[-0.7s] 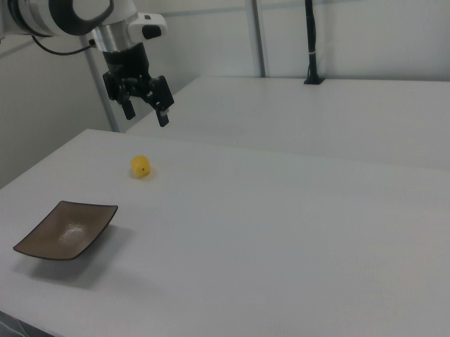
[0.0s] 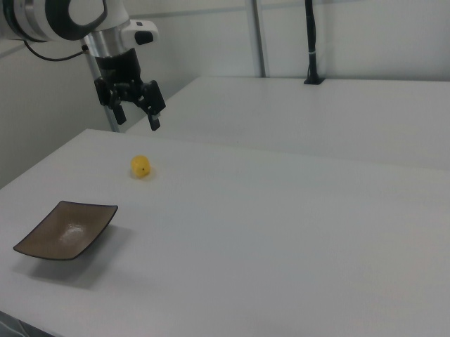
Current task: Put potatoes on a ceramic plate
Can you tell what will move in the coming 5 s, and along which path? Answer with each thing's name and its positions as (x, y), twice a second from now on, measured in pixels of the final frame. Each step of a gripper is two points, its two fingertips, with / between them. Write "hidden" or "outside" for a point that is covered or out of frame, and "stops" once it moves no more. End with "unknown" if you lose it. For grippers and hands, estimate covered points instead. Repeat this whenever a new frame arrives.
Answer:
yellow potato: (141, 166) (141, 166) (141, 166) (141, 166) (141, 166) (141, 166) (141, 166) (141, 166) (141, 166) (141, 166) (137, 153)
gripper: (155, 128)/(124, 123) (149, 127)/(118, 123) (152, 121)/(121, 120) (154, 124)/(124, 127) (146, 129)/(117, 132) (148, 146)/(121, 151) (150, 157)/(125, 162) (155, 164)/(131, 170) (153, 165)/(130, 171) (150, 167)/(135, 172) (149, 159)/(133, 163)

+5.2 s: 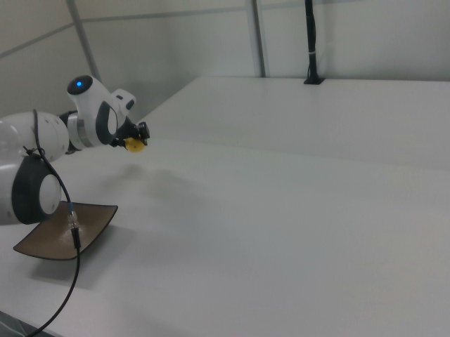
yellow potato: (134, 142) (120, 119) (97, 145) (74, 173) (51, 201) (57, 216) (63, 231) stops
gripper: (146, 143)/(130, 147) (134, 121)/(116, 125) (100, 134)/(79, 135) (74, 172)/(53, 170) (60, 209)/(43, 206) (70, 228)/(56, 224) (75, 232)/(59, 228) (77, 224)/(56, 219) (95, 170)/(78, 164) (134, 134)/(117, 124) (159, 135)/(132, 126)

